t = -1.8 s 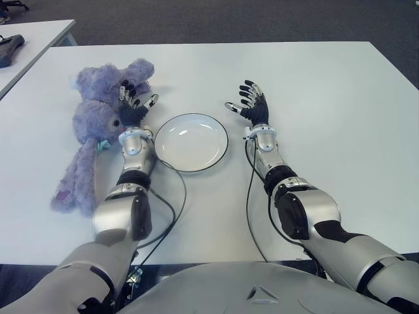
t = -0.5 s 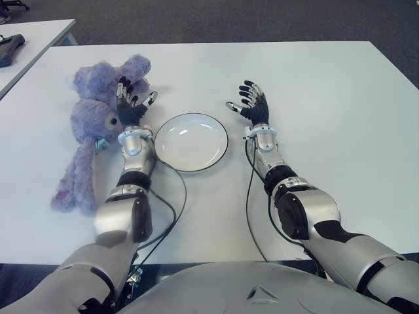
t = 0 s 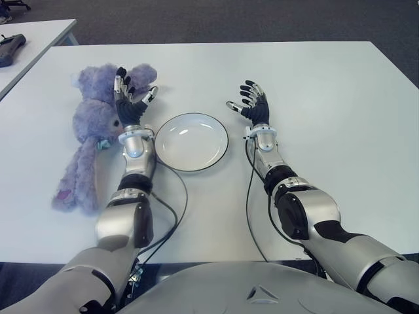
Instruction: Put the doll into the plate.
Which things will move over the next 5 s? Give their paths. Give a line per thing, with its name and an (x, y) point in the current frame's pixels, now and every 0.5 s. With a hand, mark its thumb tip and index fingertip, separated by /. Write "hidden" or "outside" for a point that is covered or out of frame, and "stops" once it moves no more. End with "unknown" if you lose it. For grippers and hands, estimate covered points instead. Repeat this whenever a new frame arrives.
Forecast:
purple plush bunny doll: (99, 122) (99, 122) (99, 122) (96, 123) (93, 125) (90, 126) (85, 127) (78, 127) (71, 124) (69, 122) (76, 124)
white plate with dark rim: (192, 143) (192, 143) (194, 143) (192, 144) (191, 145) (188, 146) (183, 147) (184, 144) (186, 143) stops
left robot hand: (156, 88)/(121, 68) (147, 82)/(108, 58) (145, 82)/(99, 50) (146, 85)/(98, 52) (147, 88)/(97, 54) (144, 92)/(93, 60) (116, 112)/(67, 87) (100, 130)/(47, 103) (92, 137)/(38, 112) (88, 140)/(34, 117) (88, 140)/(35, 119)

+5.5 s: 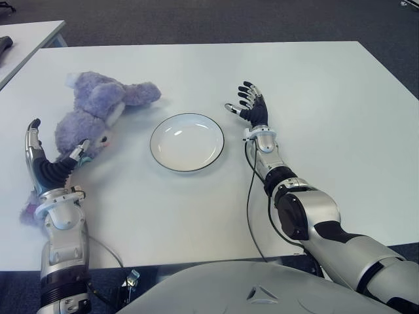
left robot hand: (88, 141)/(37, 120) (89, 142)/(40, 119) (81, 136)/(32, 112) (59, 121)/(9, 93) (37, 102)/(0, 72) (29, 91)/(0, 60) (45, 89)/(0, 53) (65, 86)/(18, 52) (74, 96)/(44, 65) (75, 96)/(47, 68) (84, 106)/(60, 79)

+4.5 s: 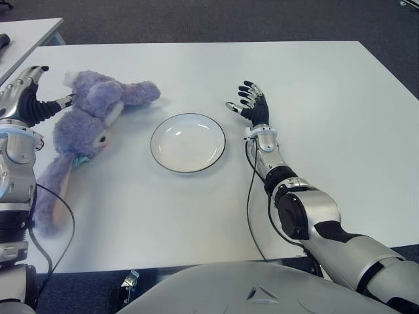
purple plush bunny doll: (85, 127) (86, 128) (92, 132) (112, 145) (127, 154) (132, 158) (136, 160) (137, 159) (142, 147) (140, 131) (133, 119)
white plate with dark rim: (188, 143) (188, 143) (188, 143) (188, 143) (189, 143) (193, 143) (197, 143) (198, 143) (200, 141) stops
left robot hand: (75, 96)/(47, 68) (84, 106)/(60, 79) (100, 115)/(77, 89) (122, 122)/(97, 98) (137, 127)/(111, 105) (142, 131)/(118, 110) (147, 135)/(123, 113) (147, 133)/(123, 113) (139, 126)/(121, 109) (126, 119)/(114, 105) (114, 116)/(105, 104)

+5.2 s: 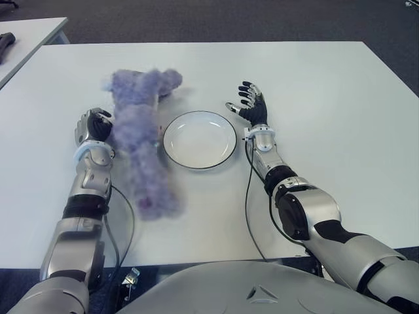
left robot hand: (113, 122)/(110, 115) (107, 121)/(105, 115) (106, 121)/(105, 115) (107, 122)/(107, 116) (111, 125)/(104, 116) (116, 128)/(101, 116) (120, 130)/(99, 116) (123, 128)/(98, 115) (124, 131)/(99, 116) stops

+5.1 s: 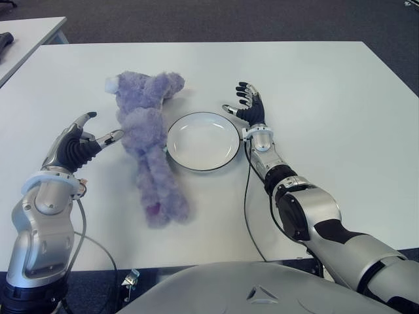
purple plush bunny doll: (147, 133) (147, 133) (149, 131) (149, 126) (151, 118) (149, 111) stops
left robot hand: (123, 132)/(96, 114) (130, 133)/(103, 109) (164, 133)/(143, 106) (167, 124)/(148, 99) (170, 120)/(151, 97) (166, 119)/(145, 96) (164, 121)/(144, 94) (160, 119)/(136, 91) (152, 114)/(129, 86) (153, 111)/(130, 82) (154, 101)/(132, 73)

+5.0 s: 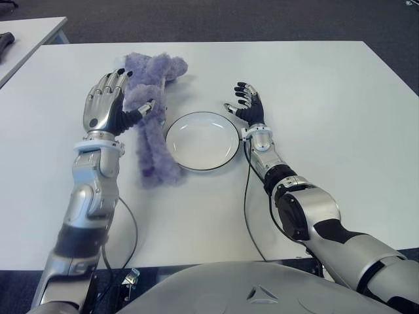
purple plush bunny doll: (149, 107) (147, 109) (147, 109) (147, 109) (149, 108) (158, 108) (165, 109) (169, 113) (171, 115) (168, 113) (164, 110)
left robot hand: (154, 101)/(132, 73) (153, 95)/(132, 69) (148, 94)/(128, 69) (150, 94)/(130, 71) (155, 96)/(135, 74) (174, 101)/(155, 80) (183, 101)/(165, 79) (185, 101)/(168, 80) (184, 100)/(169, 81) (172, 96)/(162, 81) (160, 91)/(155, 81)

